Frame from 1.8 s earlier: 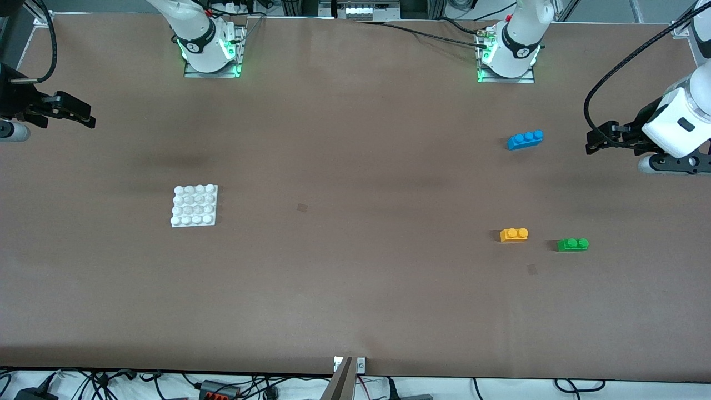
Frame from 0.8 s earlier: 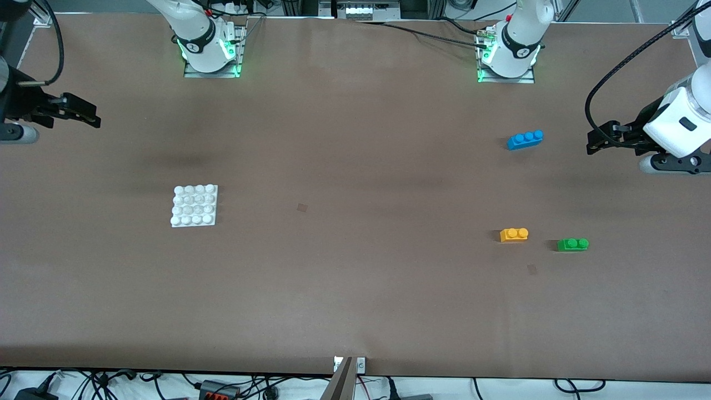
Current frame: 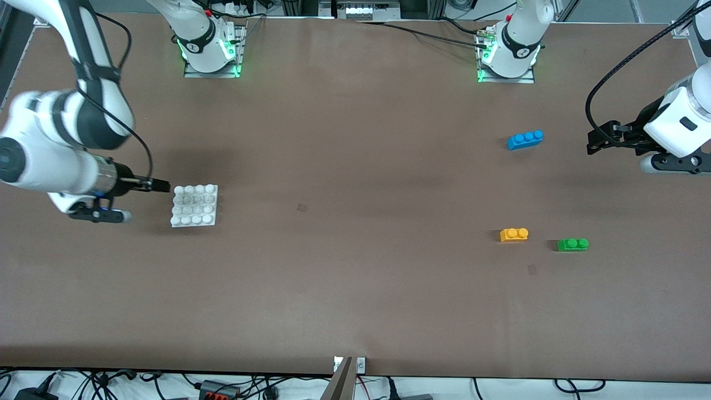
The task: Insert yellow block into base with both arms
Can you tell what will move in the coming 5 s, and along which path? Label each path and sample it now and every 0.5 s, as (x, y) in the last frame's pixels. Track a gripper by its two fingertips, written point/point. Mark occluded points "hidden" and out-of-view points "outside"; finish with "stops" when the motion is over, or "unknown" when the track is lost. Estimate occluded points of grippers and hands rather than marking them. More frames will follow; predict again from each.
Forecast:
white studded base plate: (194, 206) (194, 206) (194, 206) (194, 206) (195, 206) (217, 205) (238, 205) (265, 204) (303, 204) (341, 204) (372, 201)
robot's left gripper: (589, 151)/(634, 152) (589, 151)/(634, 152) (587, 147)/(631, 149) (572, 175)/(612, 176) (534, 214)/(567, 215) (512, 231)/(543, 231) (507, 238)/(536, 239) (502, 236)/(531, 237) stops
robot's right gripper: (134, 185)/(166, 188) (160, 198)/(188, 199) (162, 203)/(190, 203) (164, 205)/(191, 204) (171, 205)/(194, 205) (175, 205)/(195, 205) (203, 205)/(221, 204) (244, 203)/(262, 202) (283, 204)/(301, 203) (322, 202)/(340, 203) (351, 199)/(369, 198)

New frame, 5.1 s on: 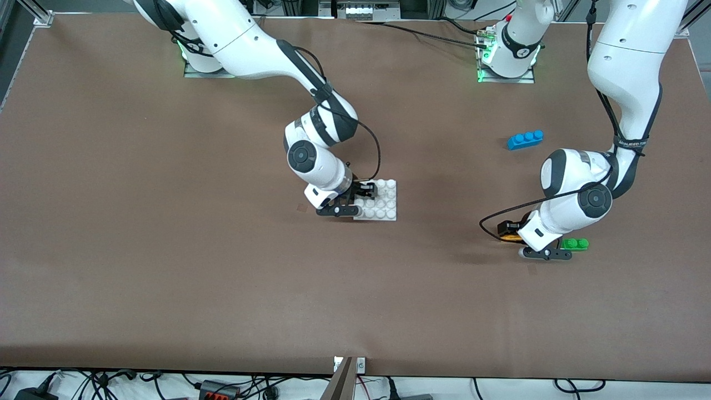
yellow block: (511, 233) (511, 233) (505, 231) (474, 220) (439, 207) hidden hidden hidden (389, 188) (385, 186) (383, 187)
robot's left gripper: (500, 234)/(526, 236) (502, 235)/(523, 236) (495, 232)/(517, 235) (468, 223)/(489, 227) (418, 201)/(439, 203) (374, 181)/(396, 184) (372, 194)/(393, 196) (369, 199)/(390, 200) (376, 190)/(398, 190) (373, 188)/(395, 187) (371, 189)/(392, 188)
robot's right gripper: (353, 198)/(371, 197) (354, 196)/(381, 195) (325, 199)/(355, 198) (220, 191)/(255, 190) (116, 149)/(156, 146) (92, 128)/(136, 124) (73, 131)/(117, 129) (34, 118)/(81, 118) (41, 116)/(87, 116) stops

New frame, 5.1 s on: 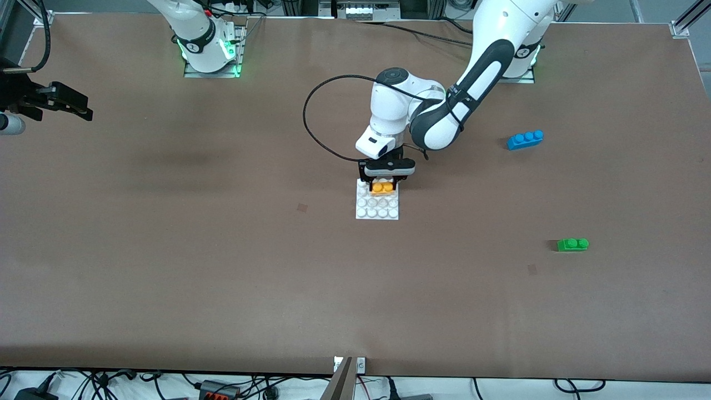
robot's left gripper: (371, 189)/(391, 188) (368, 189)/(389, 188) (368, 190)/(388, 190) (368, 191)/(388, 190) (357, 192)/(387, 191) (371, 197)/(402, 197) (416, 197)/(451, 201) (491, 186)/(529, 188) (568, 175)/(609, 171) (594, 158)/(637, 151) (584, 157)/(627, 152)

